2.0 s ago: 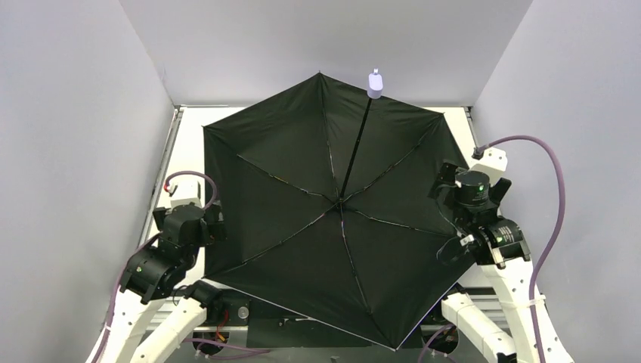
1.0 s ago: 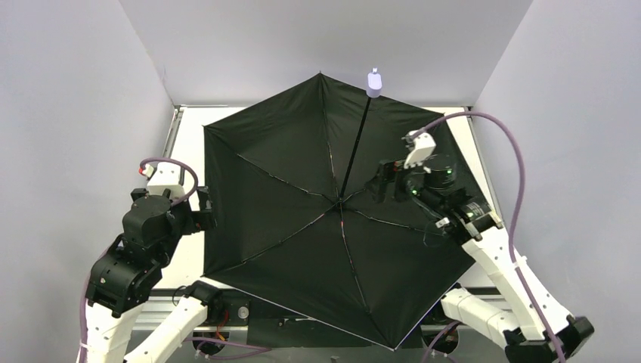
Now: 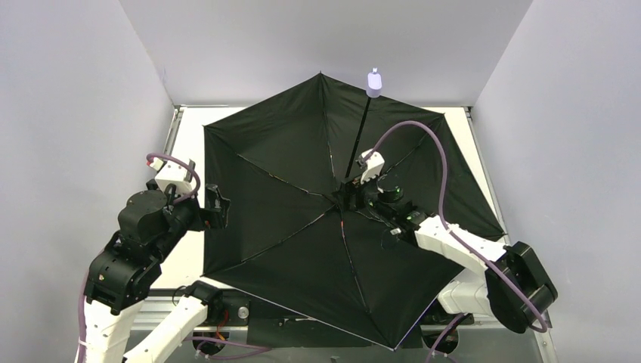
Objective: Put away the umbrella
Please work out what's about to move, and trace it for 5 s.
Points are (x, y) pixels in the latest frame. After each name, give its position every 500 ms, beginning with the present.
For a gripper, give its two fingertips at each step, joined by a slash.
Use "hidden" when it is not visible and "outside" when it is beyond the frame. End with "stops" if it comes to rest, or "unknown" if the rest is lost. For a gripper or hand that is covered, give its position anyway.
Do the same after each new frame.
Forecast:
lavender and black umbrella: (339, 206) (337, 205) (336, 204) (343, 197) (367, 179) (394, 143) (381, 117) (371, 114) (369, 115) (360, 116) (344, 117)
robot's left gripper: (196, 195)/(229, 200) (208, 195)/(238, 199) (209, 196)/(239, 199) (207, 188)/(238, 193) (212, 169)/(242, 176) (205, 143)/(238, 153) (223, 121)/(254, 135) (273, 161)/(293, 176) (286, 175)/(287, 175) (286, 177)/(287, 177) (281, 188)/(281, 188)
robot's right gripper: (334, 192)/(353, 182) (334, 193)/(345, 187) (335, 187)/(337, 186) (342, 186)/(343, 185) (354, 172)/(355, 170) (362, 142)/(363, 141) (349, 122)/(349, 120) (341, 122)/(341, 120) (342, 122)/(341, 121) (351, 163)/(351, 144) (339, 191)/(357, 167)

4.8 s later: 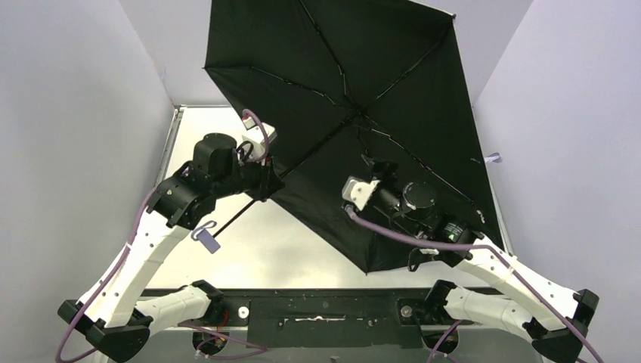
lavender and black umbrella: (351, 117) (331, 116) (327, 113) (323, 113) (311, 112) (299, 111) (302, 124) (312, 126) (328, 119) (332, 130) (329, 133)
robot's left gripper: (284, 183)/(284, 183) (281, 195)/(281, 195) (288, 200)/(289, 200) (290, 202)/(291, 202) (290, 205)/(291, 205) (293, 201)/(293, 201) (293, 213)/(300, 216) (292, 225)/(301, 229) (291, 242)/(299, 245) (290, 219)/(303, 224) (284, 203)/(305, 209)
robot's right gripper: (348, 180)/(360, 157) (332, 182)/(358, 172) (315, 158)/(334, 164) (300, 152)/(313, 160) (300, 150)/(302, 150) (296, 141)/(297, 141) (292, 151)/(294, 151) (307, 142)/(308, 141) (321, 133)/(322, 133) (326, 141)/(328, 141) (324, 137)/(325, 138)

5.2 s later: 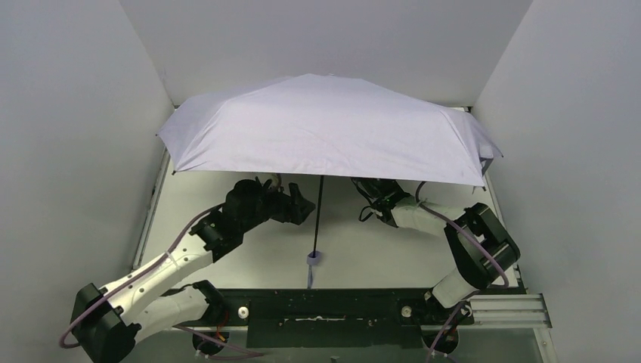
lavender and black umbrella: (325, 131) (322, 131) (321, 131) (322, 129) (322, 127) (319, 125) (316, 120) stops
robot's left gripper: (294, 198)/(314, 205) (310, 172)/(324, 175) (325, 162)/(329, 164) (325, 158)/(325, 159) stops
robot's right gripper: (319, 138)/(320, 138) (315, 140)/(316, 141) (314, 142)/(315, 143) (320, 147)/(327, 149) (329, 140)/(345, 144) (320, 117)/(336, 121) (314, 97)/(329, 103) (312, 99)/(324, 102) (307, 98)/(316, 100) (302, 90)/(311, 91) (301, 89)/(303, 89)

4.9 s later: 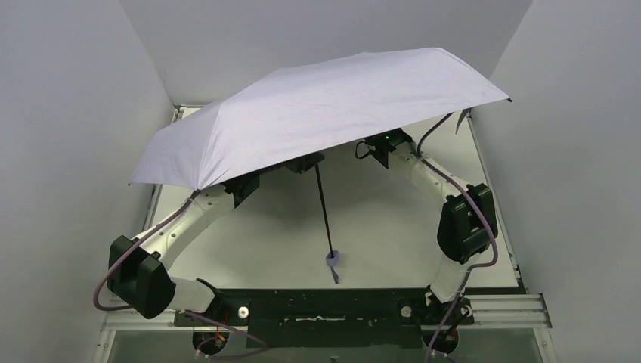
lavender and black umbrella: (312, 115) (318, 118) (340, 137) (352, 142) (371, 125) (383, 126) (390, 146) (384, 160) stops
robot's left gripper: (321, 155)/(323, 157) (320, 158)/(323, 159) (325, 170)/(326, 171) (320, 174)/(328, 180) (305, 209)/(320, 221) (308, 232)/(308, 232) (315, 217)/(315, 217) (314, 203)/(321, 208) (296, 216)/(315, 229) (301, 226)/(310, 232) (307, 229)/(311, 232)
robot's right gripper: (301, 89)/(305, 90) (313, 97)/(315, 98) (334, 124)/(337, 126) (340, 135)/(342, 137) (362, 118)/(363, 121) (368, 120)/(370, 123) (340, 176)/(342, 178) (340, 175)/(341, 177) (351, 169)/(353, 172) stops

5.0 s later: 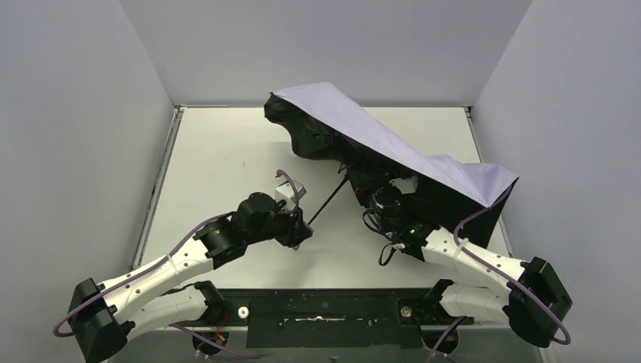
lavender and black umbrella: (387, 161) (347, 188) (330, 177) (313, 165) (299, 157) (297, 172) (292, 195) (292, 200) stops
robot's left gripper: (307, 228)/(311, 231) (305, 214)/(309, 217) (302, 206)/(307, 209) (288, 197)/(294, 198) (274, 191)/(280, 192) (271, 204)/(276, 204) (278, 223)/(283, 224) (274, 228)/(287, 231) (273, 213)/(290, 221) (248, 161)/(270, 167) (232, 157)/(252, 160)
robot's right gripper: (348, 172)/(350, 175) (307, 205)/(308, 207) (319, 199)/(328, 206) (358, 207)/(372, 217) (374, 205)/(393, 211) (371, 207)/(391, 210) (339, 210)/(353, 209) (319, 195)/(330, 195) (328, 189)/(343, 188) (360, 178)/(378, 176) (389, 178)/(404, 178)

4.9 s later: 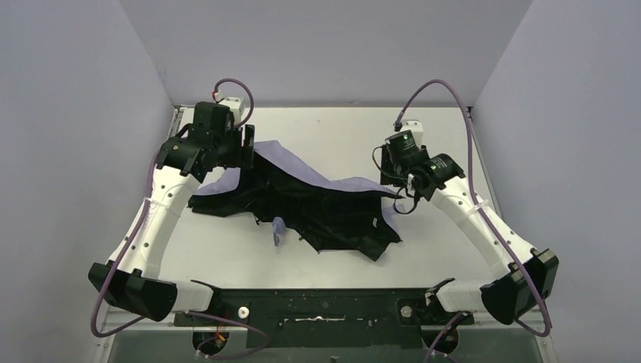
robot's left gripper: (230, 156)/(251, 159) (257, 189)/(271, 191) (252, 187)/(278, 190) (226, 159)/(256, 151) (221, 151)/(251, 141) (222, 149)/(252, 140) (217, 144)/(250, 139) (200, 151)/(220, 147) (195, 167)/(203, 166) (197, 170)/(198, 170) (212, 182)/(213, 182)
robot's right gripper: (388, 176)/(404, 177) (365, 193)/(375, 192) (350, 194)/(368, 194) (359, 186)/(382, 187) (360, 185)/(383, 187) (360, 185)/(383, 188) (364, 190)/(387, 193) (385, 204)/(410, 208) (395, 213)/(409, 215) (397, 225)/(398, 225) (390, 231)/(390, 231)

